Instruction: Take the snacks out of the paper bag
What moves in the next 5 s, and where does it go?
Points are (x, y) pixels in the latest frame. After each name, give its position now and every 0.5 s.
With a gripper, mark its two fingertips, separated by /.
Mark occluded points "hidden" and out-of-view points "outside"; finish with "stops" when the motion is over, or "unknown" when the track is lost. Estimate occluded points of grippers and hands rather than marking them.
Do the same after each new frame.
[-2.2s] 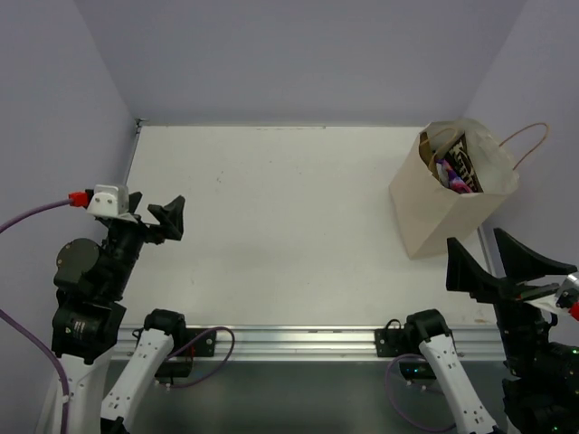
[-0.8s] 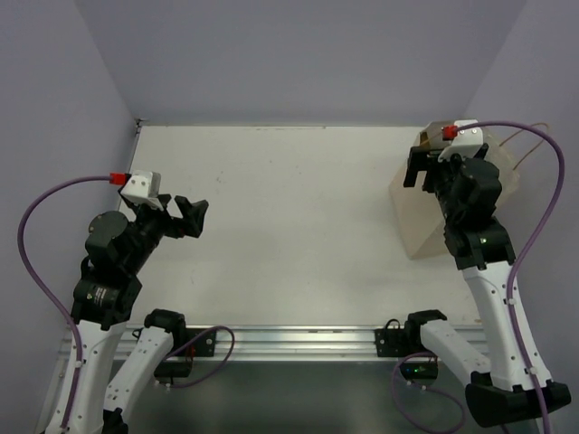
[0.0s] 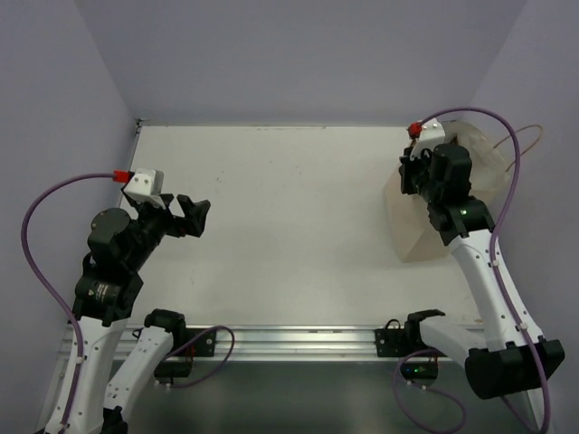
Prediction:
paper bag: (444, 191) (393, 201) (373, 204) (373, 204) (373, 205) (373, 210) (373, 215) (371, 222) (371, 226) (367, 223) (363, 220)
brown sea salt chip bag: hidden hidden hidden (383, 187) (382, 187) (377, 188) (372, 188) (372, 195) (373, 200) (369, 195) (364, 191)
purple candy packet: hidden hidden (373, 200) (373, 200) (373, 200) (374, 209) (375, 218) (375, 226) (378, 230) (374, 227) (369, 224)
gold and light blue chip bag: hidden (351, 193) (349, 190) (349, 190) (349, 191) (352, 210) (355, 230) (355, 239) (356, 245) (351, 239) (346, 234)
robot's left gripper: (174, 194)/(209, 202) (174, 195)/(209, 202) (173, 192)/(208, 200) (177, 192)/(211, 200) (179, 194)/(213, 203) (192, 164)/(223, 171) (324, 181)/(355, 192) (344, 208)/(375, 211) (354, 210)/(376, 208) (357, 182)/(357, 182) (346, 185)/(364, 181)
robot's right gripper: (400, 168)/(400, 168) (329, 184)/(330, 184) (345, 173)/(374, 161) (424, 171)/(455, 176) (410, 175)/(421, 177) (403, 170)/(403, 170) (394, 159)/(394, 159) (388, 170)/(388, 170) (386, 173)/(386, 173) (384, 176)/(384, 176) (378, 175)/(379, 175)

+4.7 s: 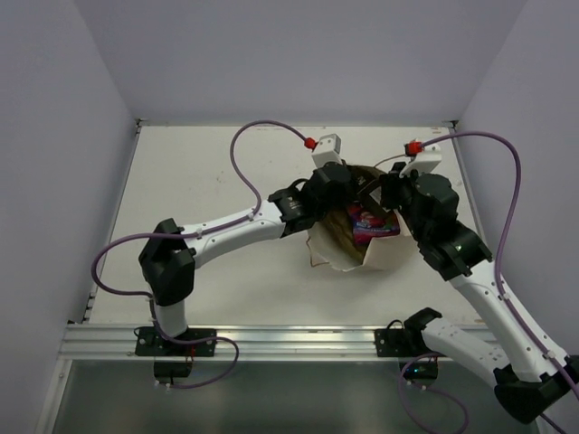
brown sea salt chip bag: (366, 193) (363, 190) (354, 189) (288, 184) (213, 150) (212, 157) (213, 182) (212, 195) (212, 200) stops
purple candy packet: (371, 224) (368, 224) (356, 229) (350, 223) (348, 224) (347, 225) (347, 225) (349, 226) (350, 227) stops
gold and light blue chip bag: (348, 234) (344, 233) (337, 233) (338, 232) (338, 231) (337, 231) (337, 231) (337, 231) (338, 234) stops
robot's left gripper: (355, 183)/(355, 183) (350, 183)/(366, 179) (352, 183)/(352, 183) (286, 140)/(286, 140) (198, 113)/(198, 113) (197, 136)/(197, 136) (173, 194)/(197, 179) (309, 195)/(338, 201) (325, 230)/(357, 241) (317, 229)/(342, 235) (319, 230)/(339, 234)

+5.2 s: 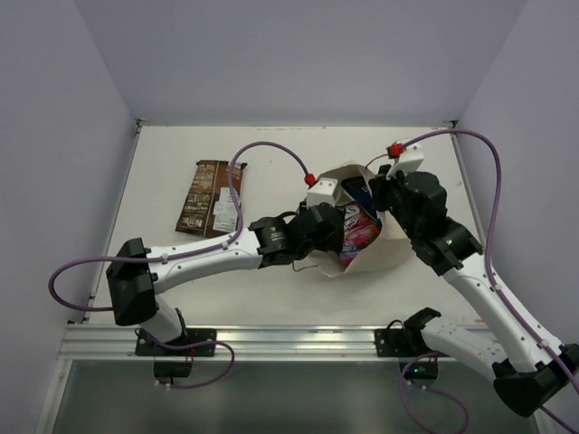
purple candy packet: (354, 231) (357, 234) (360, 236) (324, 217) (277, 190) (258, 180) (269, 192) stops
gold and light blue chip bag: (341, 236) (344, 237) (348, 238) (353, 229) (354, 222) stops
robot's left gripper: (323, 230)/(343, 234) (331, 223)/(351, 226) (338, 227)/(338, 227) (324, 208)/(324, 208) (247, 169)/(247, 169) (267, 151)/(267, 151) (245, 187)/(271, 181) (305, 198)/(335, 201) (319, 239)/(351, 239) (332, 240)/(353, 239) (342, 231)/(342, 231)

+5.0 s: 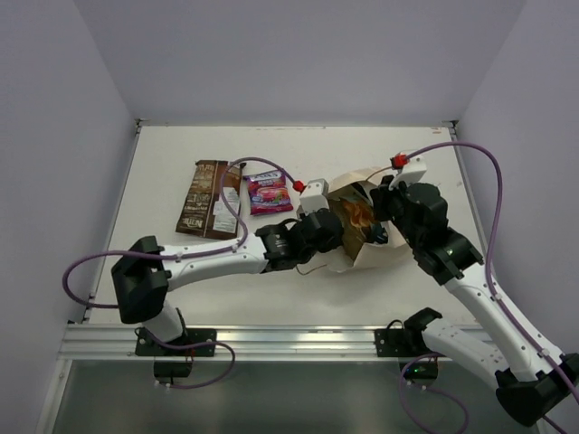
paper bag: (360, 222) (371, 214) (374, 217) (375, 221) (373, 220) (370, 219) (366, 220) (363, 223) (360, 226) (359, 228) (367, 225)
gold and light blue chip bag: (352, 223) (310, 201) (240, 162) (179, 132) (166, 156) (161, 165) stops
blue and white snack bag: (375, 225) (375, 216) (373, 223) (374, 228) (374, 227) (371, 226) (368, 227) (366, 230) (360, 235) (356, 236) (339, 229)
dark blue chip bag with red label: (367, 202) (366, 204) (368, 207) (369, 210) (369, 209) (367, 208) (364, 209) (363, 211) (361, 214) (359, 216) (364, 215)
robot's left gripper: (341, 229)/(341, 229) (305, 193)/(305, 193) (210, 136)/(210, 136) (171, 108)/(171, 108) (143, 184)/(164, 170) (186, 167)/(213, 156) (317, 230)/(346, 233) (343, 222)/(371, 224) (337, 223)/(365, 225) (356, 222)/(358, 222) (338, 211)/(338, 211)
robot's right gripper: (372, 190)/(372, 190) (375, 189)/(375, 189) (375, 193)/(376, 193) (373, 197)/(374, 197) (374, 196)/(374, 196) (370, 193)/(370, 193) (366, 194)/(366, 194) (367, 200)/(367, 200) (361, 200)/(361, 200) (360, 201)/(360, 201) (366, 198)/(366, 198)

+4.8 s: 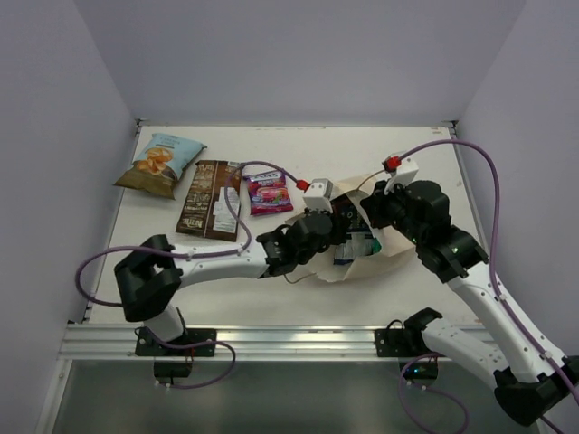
paper bag: (358, 230) (383, 217) (390, 220) (380, 226) (378, 227) (377, 228) (374, 231) (372, 234) (366, 242) stops
blue and white snack bag: (353, 237) (313, 214) (262, 188) (292, 152) (301, 172) (287, 171) stops
teal snack packet: (373, 244) (392, 231) (396, 233) (389, 240) (388, 243) (389, 245) (384, 246) (380, 247) (376, 256) (373, 259) (368, 258)
dark blue chip bag with red label: (356, 217) (380, 213) (387, 215) (378, 221) (375, 222) (375, 223) (368, 225) (365, 226) (360, 231) (362, 235) (359, 237)
robot's left gripper: (349, 220)/(349, 220) (296, 195)/(296, 195) (263, 173)/(263, 173) (298, 135)/(298, 135) (279, 183)/(302, 176) (264, 169)/(290, 164) (327, 243)/(354, 243) (343, 242)/(372, 240) (343, 245)/(371, 242) (355, 246)/(378, 243) (369, 244)/(369, 244)
robot's right gripper: (362, 201)/(362, 201) (382, 194)/(382, 194) (389, 196)/(390, 196) (381, 201)/(382, 201) (379, 205)/(379, 205) (379, 205)/(379, 205) (374, 203)/(374, 203) (369, 206)/(370, 206) (361, 215)/(362, 215) (360, 219)/(360, 219) (359, 219)/(359, 219)

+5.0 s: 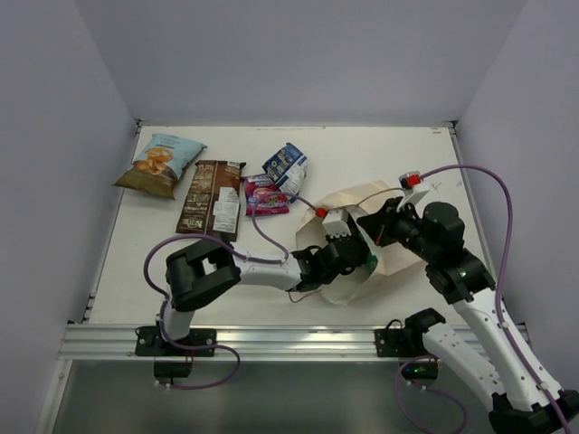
paper bag: (365, 242) (392, 232) (407, 237) (402, 240) (391, 241) (378, 242) (370, 244) (370, 245) (371, 249) (369, 254) (368, 254)
teal snack packet: (368, 258) (320, 238) (267, 201) (288, 228) (272, 246) (267, 242) (267, 242) (266, 242) (266, 242) (268, 242) (271, 242)
dark blue chip bag with red label: (359, 237) hidden hidden hidden hidden (373, 236) (367, 241) (364, 246) (361, 248) (364, 253) (364, 256)
robot's left gripper: (368, 244)/(368, 244) (329, 223)/(329, 223) (274, 189)/(274, 189) (271, 220)/(271, 220) (264, 237)/(287, 234) (336, 258)/(361, 262) (353, 253)/(380, 260) (343, 253)/(371, 260) (326, 251)/(354, 256) (344, 247)/(372, 256) (349, 245)/(377, 253)
robot's right gripper: (359, 218)/(359, 218) (377, 213)/(378, 213) (392, 214)/(392, 214) (388, 218)/(388, 218) (377, 222)/(378, 222) (373, 219)/(373, 219) (368, 221)/(368, 221) (367, 226)/(367, 226) (367, 223)/(367, 223) (362, 226)/(362, 226) (358, 231)/(358, 231)

